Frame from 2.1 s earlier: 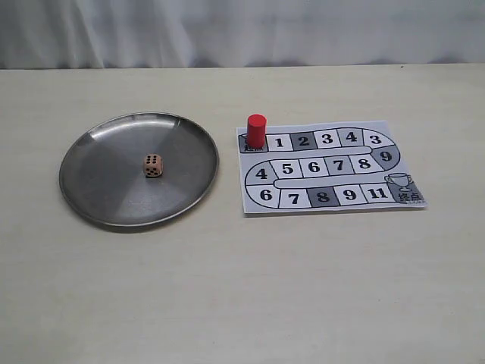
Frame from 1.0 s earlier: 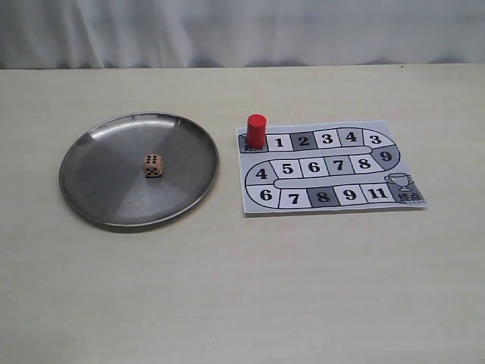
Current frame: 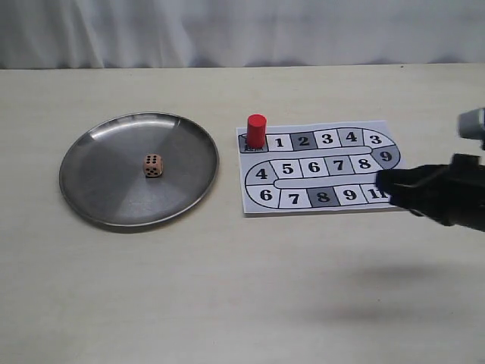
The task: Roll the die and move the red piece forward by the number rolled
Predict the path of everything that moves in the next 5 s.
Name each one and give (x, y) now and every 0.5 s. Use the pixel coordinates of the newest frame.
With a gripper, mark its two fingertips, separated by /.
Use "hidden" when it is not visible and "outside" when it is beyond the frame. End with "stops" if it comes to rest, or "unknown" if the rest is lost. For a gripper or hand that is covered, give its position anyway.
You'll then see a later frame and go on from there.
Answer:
wooden die: (153, 165) (153, 165) (153, 165) hidden hidden (318, 144) (325, 170) (335, 203) stops
robot's right gripper: (382, 175)/(385, 175) (269, 124)/(272, 123) (142, 150)/(177, 130) (137, 181)/(165, 158) (177, 60)/(203, 48) (305, 142)/(329, 134) (297, 143)/(334, 131) (302, 142)/(332, 133) (374, 124)/(377, 122) (377, 224)/(379, 222) (370, 219)/(372, 217)

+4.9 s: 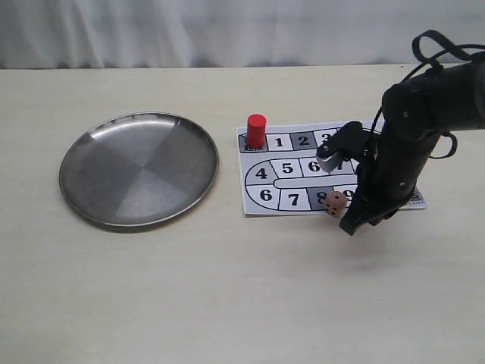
red cylindrical game piece: (256, 131) (256, 131) (256, 131) (256, 131) (256, 127) (256, 120) (274, 75) (279, 128) stops
robot's right gripper: (371, 220)/(373, 218) (371, 196)/(373, 194) (298, 113)/(324, 101) (248, 128)/(283, 111) (247, 132)/(265, 124) (243, 128)/(262, 121) (267, 60)/(289, 54) (269, 133)/(288, 127) (271, 133)/(291, 127) (270, 80)/(294, 75) outside

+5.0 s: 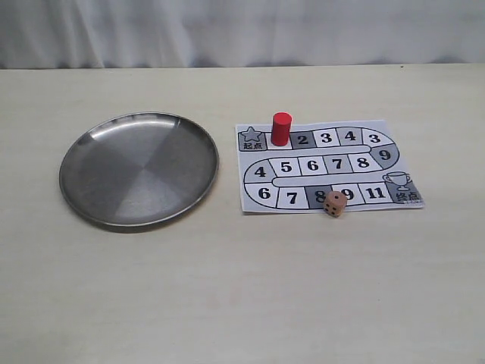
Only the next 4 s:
robot's right gripper: outside (463, 197)/(467, 196) outside outside stops

